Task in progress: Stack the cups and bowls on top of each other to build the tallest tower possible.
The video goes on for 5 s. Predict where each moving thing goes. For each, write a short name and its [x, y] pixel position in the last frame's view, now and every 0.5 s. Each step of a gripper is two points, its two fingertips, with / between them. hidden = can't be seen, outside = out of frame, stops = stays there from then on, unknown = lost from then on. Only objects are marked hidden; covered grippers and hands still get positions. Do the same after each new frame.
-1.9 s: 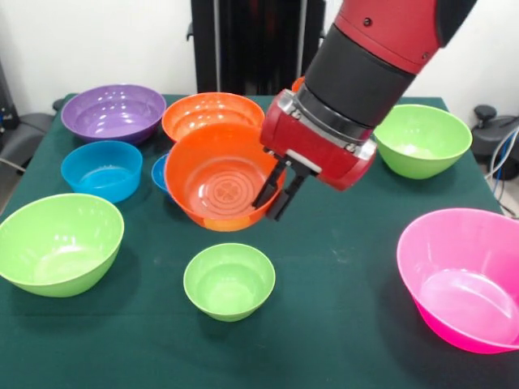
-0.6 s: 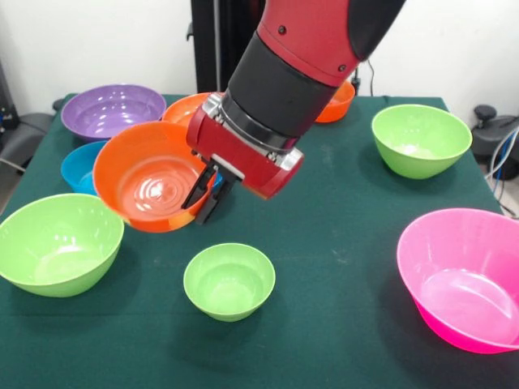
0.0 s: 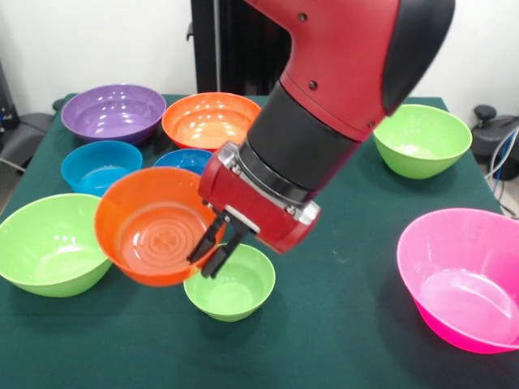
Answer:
translucent orange bowl: [159, 227] [166, 243] [170, 252] [173, 259] [181, 258] [205, 248] [225, 248] [235, 248] [253, 246] [268, 241] [242, 226]
robot gripper: [191, 260]/[208, 276] [197, 277]/[214, 292] [200, 288]/[216, 302] [203, 295]/[219, 310] [211, 295]/[228, 310] [233, 285]/[249, 299] [253, 285]/[269, 300] [262, 286]/[279, 300] [279, 283]/[295, 295] [293, 274]/[309, 286] [269, 255]/[283, 268]

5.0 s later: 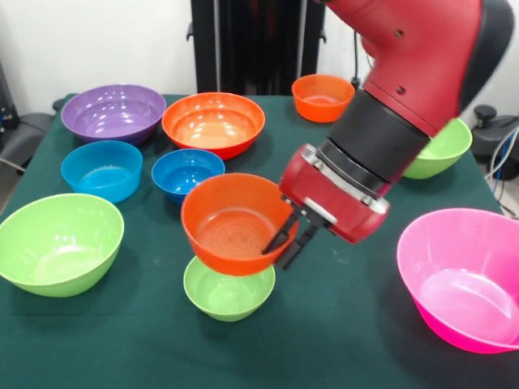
translucent orange bowl: [239, 224] [208, 215] [183, 208] [201, 231] [206, 240] [212, 242] [224, 254] [244, 278] [255, 290] [262, 285] [262, 261]
robot gripper: [266, 253]/[281, 267] [236, 241]/[249, 257] [212, 231]/[224, 250] [224, 258]/[237, 271] [228, 267]/[240, 280] [235, 269]/[248, 283] [247, 280]/[262, 295] [268, 305]/[283, 318] [280, 316]/[294, 329] [288, 309]/[302, 323] [290, 282]/[303, 299]

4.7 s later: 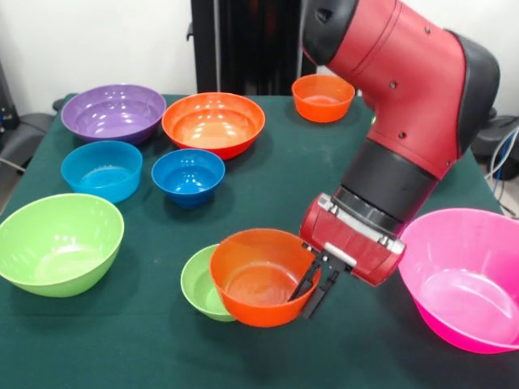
translucent orange bowl: [265, 278] [259, 250] [242, 235] [236, 237] [231, 245] [228, 249] [227, 249] [222, 246] [211, 247] [207, 249] [207, 252]
robot gripper: [292, 301]/[306, 316] [289, 270]/[302, 288] [274, 253]/[286, 272] [266, 255]/[278, 274] [257, 268]/[270, 283] [252, 272]/[264, 287] [251, 271]/[264, 287] [248, 268]/[260, 284] [238, 268]/[250, 285] [234, 270]/[246, 287] [231, 275]/[245, 290]

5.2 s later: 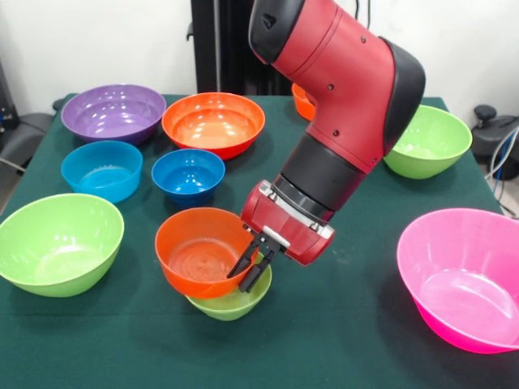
translucent orange bowl: [207, 253] [207, 261] [213, 268] [222, 272] [232, 276] [242, 275] [244, 276] [246, 284] stops
small green bowl: [226, 280] [224, 280] [227, 283] [227, 285] [228, 288] [236, 291] [240, 293] [246, 297] stops
robot gripper: [230, 277]/[244, 291] [231, 286]/[245, 299] [237, 292]/[250, 306] [246, 297]/[259, 311] [255, 300]/[269, 314] [266, 300]/[280, 313] [268, 297]/[287, 314] [265, 289]/[311, 318] [265, 282]/[311, 313] [259, 279]/[304, 310] [251, 279]/[296, 309]

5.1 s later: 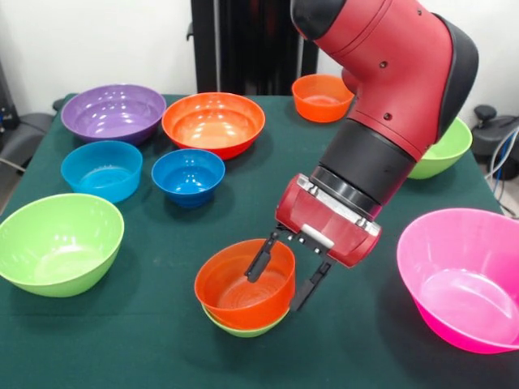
robot gripper: [250, 279]/[294, 309] [262, 288]/[285, 303] [270, 292]/[282, 300] [272, 292]/[288, 303] [264, 292]/[300, 316] [260, 292]/[303, 321] [257, 284]/[299, 314] [259, 276]/[300, 306] [274, 274]/[318, 305] [294, 266]/[340, 297] [267, 251]/[315, 280]

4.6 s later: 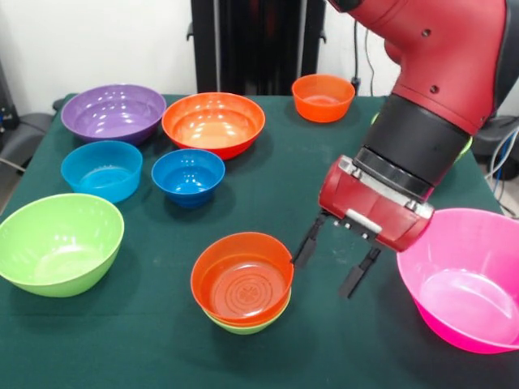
robot gripper: [298, 264]/[344, 295] [259, 247]/[308, 276] [232, 234]/[282, 263] [213, 223]/[262, 250] [181, 209]/[227, 232] [148, 193]/[192, 214] [127, 177]/[169, 199] [127, 181]/[169, 201] [126, 191]/[167, 210] [102, 189]/[143, 208] [88, 189]/[129, 207]

